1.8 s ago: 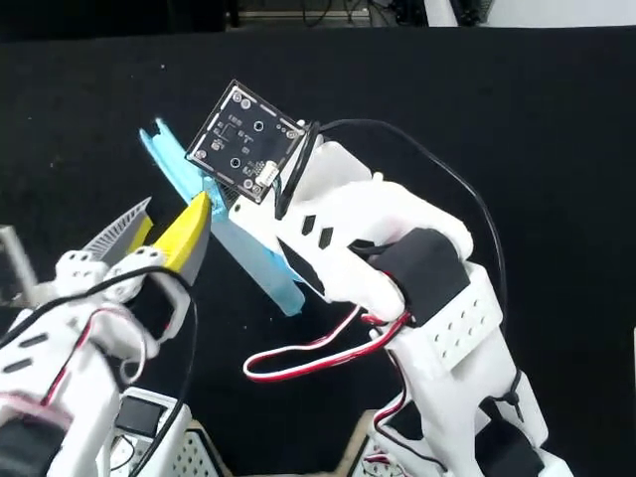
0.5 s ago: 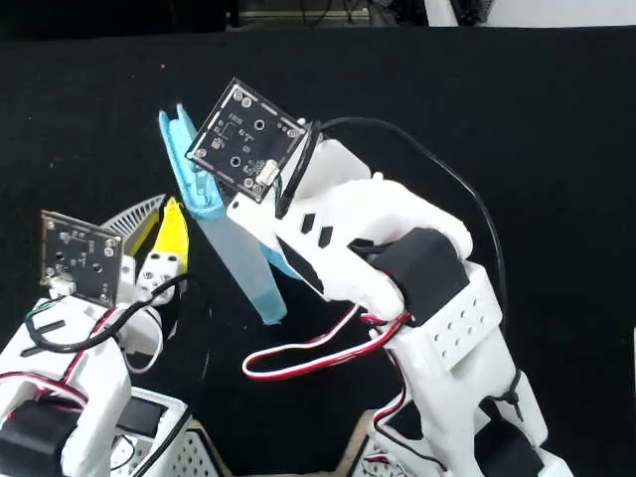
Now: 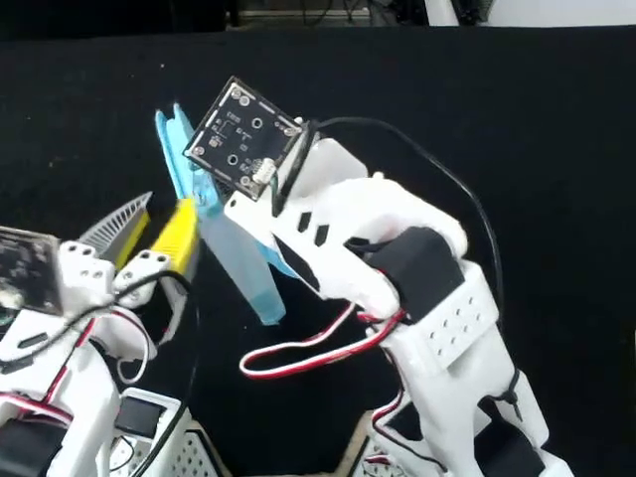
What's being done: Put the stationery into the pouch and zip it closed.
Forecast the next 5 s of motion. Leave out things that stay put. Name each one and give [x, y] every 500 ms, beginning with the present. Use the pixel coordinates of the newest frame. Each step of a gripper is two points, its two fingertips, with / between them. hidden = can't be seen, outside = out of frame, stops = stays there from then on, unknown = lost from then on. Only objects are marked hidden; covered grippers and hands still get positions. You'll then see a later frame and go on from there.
blue mesh zipper pouch: [222, 216] [222, 214] [223, 208] [225, 204] [225, 207] [225, 209] [225, 210] [220, 211] [208, 214] [204, 219] [206, 221]
left gripper: [152, 193]/[189, 197] [166, 216]/[223, 208] [144, 210]/[201, 204] [123, 208]/[180, 204] [106, 222]/[169, 219] [106, 209]/[171, 206] [101, 195]/[166, 192] [97, 187]/[150, 185] [109, 195]/[131, 196] [113, 199]/[124, 201] [117, 201]/[127, 202]
right gripper: [200, 156]/[208, 149] [201, 157]/[209, 150] [200, 157]/[208, 150] [200, 157]/[208, 150] [200, 157]/[208, 150] [196, 156]/[204, 149] [194, 155]/[202, 148] [195, 158]/[203, 151] [199, 166]/[207, 159] [237, 204]/[246, 197] [308, 223]/[317, 217]

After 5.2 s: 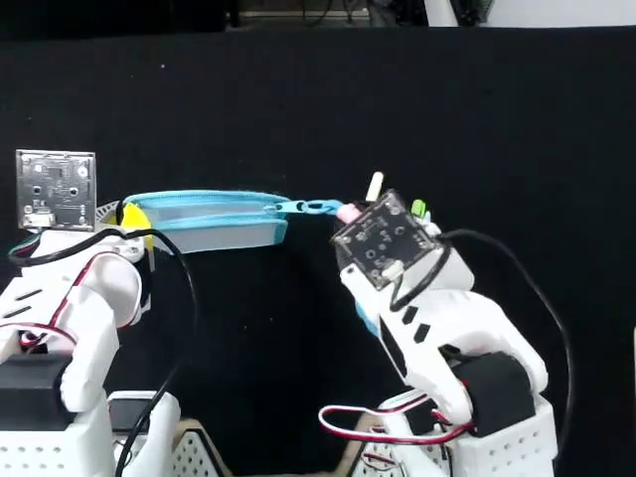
blue mesh zipper pouch: [207, 221] [208, 218] [208, 215] [210, 212] [214, 221] [216, 225] [216, 222] [218, 219] [229, 220] [240, 221] [243, 217]
left gripper: [119, 202]/[129, 203] [124, 197]/[134, 198] [128, 193]/[138, 193] [130, 187]/[141, 187] [143, 206]/[155, 206] [152, 219]/[163, 218] [151, 216]/[162, 215] [152, 215]/[163, 214] [165, 223]/[176, 223] [177, 231]/[188, 232] [181, 233]/[192, 235]
right gripper: [339, 221]/[349, 216] [339, 221]/[349, 216] [339, 222]/[349, 217] [339, 222]/[349, 217] [340, 222]/[350, 217] [341, 221]/[351, 216] [341, 221]/[351, 216] [342, 221]/[352, 216] [346, 221]/[357, 216] [351, 221]/[363, 216] [335, 243]/[370, 225]

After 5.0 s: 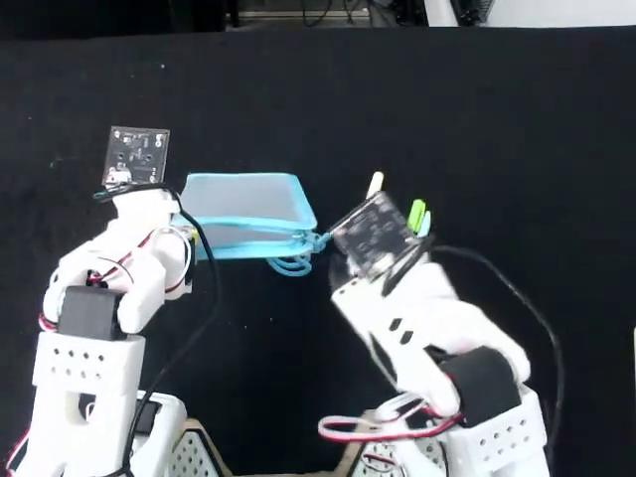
green and white glue stick: hidden [375, 243] [375, 243] [375, 243] [375, 243] [373, 251] [371, 259] [370, 268] [459, 295] [489, 325] [488, 329]
right gripper: [335, 243]/[370, 225] [383, 224]/[414, 219] [386, 224]/[417, 223] [375, 219]/[403, 221] [371, 215]/[397, 220] [368, 221]/[393, 224] [364, 229]/[388, 230] [360, 236]/[383, 236] [453, 266]/[475, 270] [486, 301]/[507, 311] [485, 306]/[506, 316]

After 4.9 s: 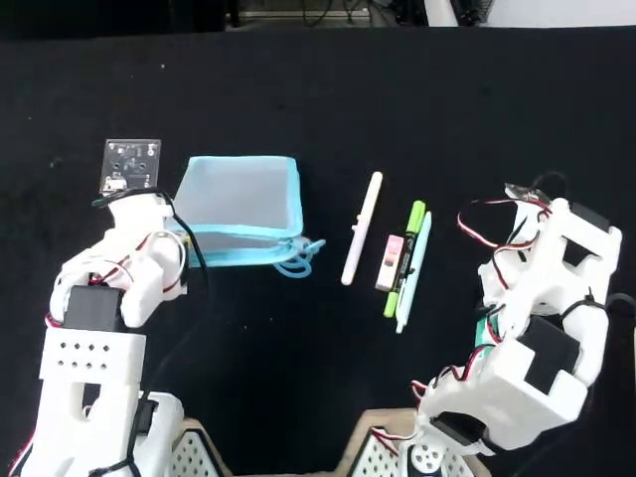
green and white glue stick: [488, 329] [487, 331] [487, 333] [487, 332] [488, 329] [492, 329] [496, 332] [484, 329] [484, 330] [480, 327] [478, 318]
right gripper: [485, 305]/[506, 315] [484, 308]/[505, 317] [483, 307]/[504, 317] [484, 305]/[504, 315] [484, 305]/[504, 315] [486, 307]/[507, 318] [489, 316]/[509, 327] [477, 311]/[498, 321] [480, 312]/[501, 323] [470, 309]/[492, 318] [473, 298]/[495, 307]

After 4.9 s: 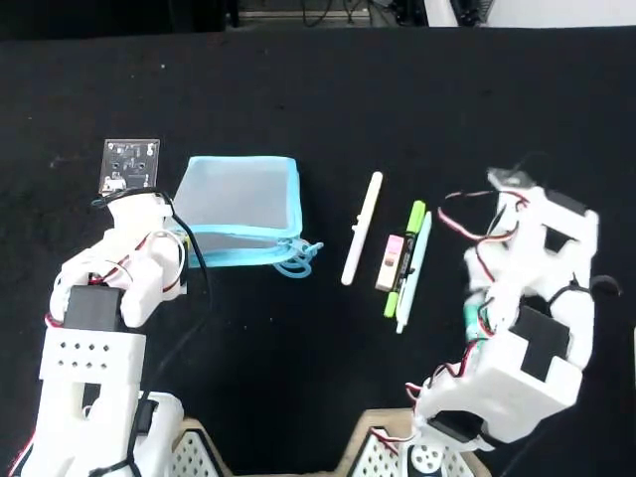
green and white glue stick: [476, 320] [486, 308] [494, 298] hidden [445, 259] [321, 240] [245, 230] [241, 235] [242, 241] [240, 251] [256, 226]
right gripper: [472, 299]/[494, 308] [479, 292]/[501, 301] [490, 280]/[511, 289] [500, 249]/[523, 256] [442, 228]/[466, 228] [302, 222]/[326, 207] [218, 220]/[242, 197] [218, 225]/[240, 202] [221, 233]/[242, 209] [220, 243]/[240, 221] [245, 212]/[268, 195]

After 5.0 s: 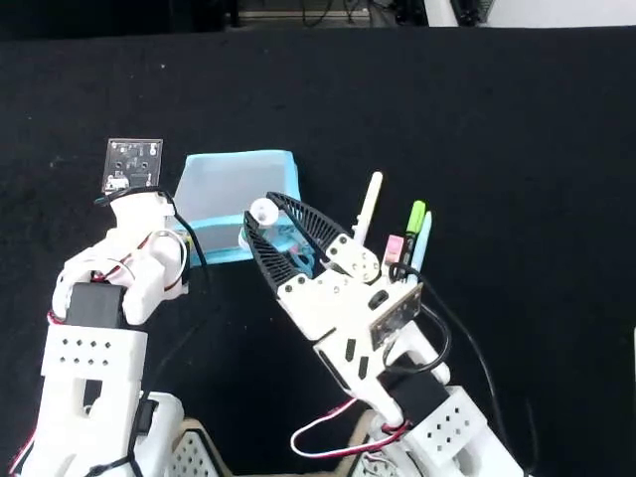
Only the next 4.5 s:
blue mesh zipper pouch: [237, 207] [235, 208] [233, 213] [231, 218] [230, 221] [231, 217] stops
green and white glue stick: [256, 226] [246, 227] [252, 247] [258, 268] [262, 282] [254, 271] [233, 256] [221, 240] [224, 201] [220, 180]
right gripper: [245, 212]/[268, 195] [222, 212]/[242, 192] [234, 241]/[253, 219] [246, 271]/[264, 247] [255, 294]/[273, 268] [248, 284]/[266, 259] [230, 272]/[245, 247] [217, 265]/[237, 238] [244, 253]/[280, 216] [363, 231]/[391, 209]

